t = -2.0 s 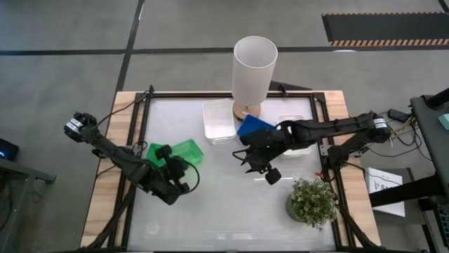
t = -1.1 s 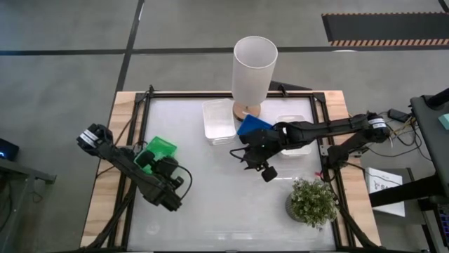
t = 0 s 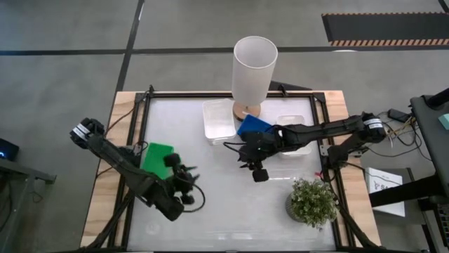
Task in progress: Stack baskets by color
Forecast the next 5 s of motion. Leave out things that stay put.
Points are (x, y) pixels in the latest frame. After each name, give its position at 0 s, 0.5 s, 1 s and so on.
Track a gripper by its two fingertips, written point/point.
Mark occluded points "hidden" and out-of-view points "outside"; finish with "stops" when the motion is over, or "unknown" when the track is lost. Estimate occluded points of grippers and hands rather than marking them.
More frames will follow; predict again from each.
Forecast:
white plastic basket: (293, 136) (293, 136) (293, 136) (293, 136) (294, 129) (280, 128) (258, 130) (229, 130) (220, 111) (217, 109) (218, 113)
robot's left gripper: (196, 166)/(198, 172) (202, 191)/(200, 198) (190, 171)/(190, 179) (191, 171)/(190, 179) (191, 172)/(190, 179) (191, 172)/(191, 179) (191, 172)/(191, 179) (191, 169)/(191, 177) (185, 167)/(184, 175) stops
robot's right gripper: (239, 167)/(237, 162) (254, 156)/(254, 151) (287, 157)/(286, 149) (293, 160)/(293, 157) (295, 153)/(294, 153) (283, 145)/(283, 145) (268, 157)/(268, 157) (238, 156)/(238, 156) (230, 134)/(230, 134) (226, 130)/(226, 130) (223, 133)/(223, 129)

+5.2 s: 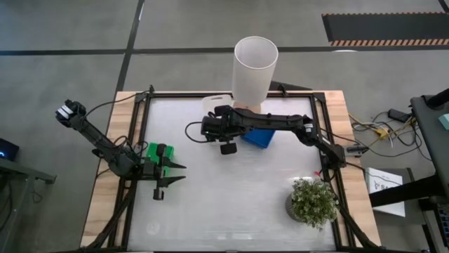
robot's left gripper: (186, 168)/(185, 176) (186, 166)/(185, 174) (186, 165)/(186, 173) (186, 165)/(186, 173) (182, 158)/(183, 165) (177, 160)/(177, 166) (163, 145)/(163, 145) (170, 151)/(170, 151) (173, 154)/(173, 155) stops
robot's right gripper: (222, 132)/(221, 128) (218, 130)/(218, 130) (208, 124)/(208, 123) (204, 101)/(204, 101) (209, 141)/(209, 141) (241, 155)/(241, 155) (269, 144)/(269, 144) (283, 145)/(283, 145) stops

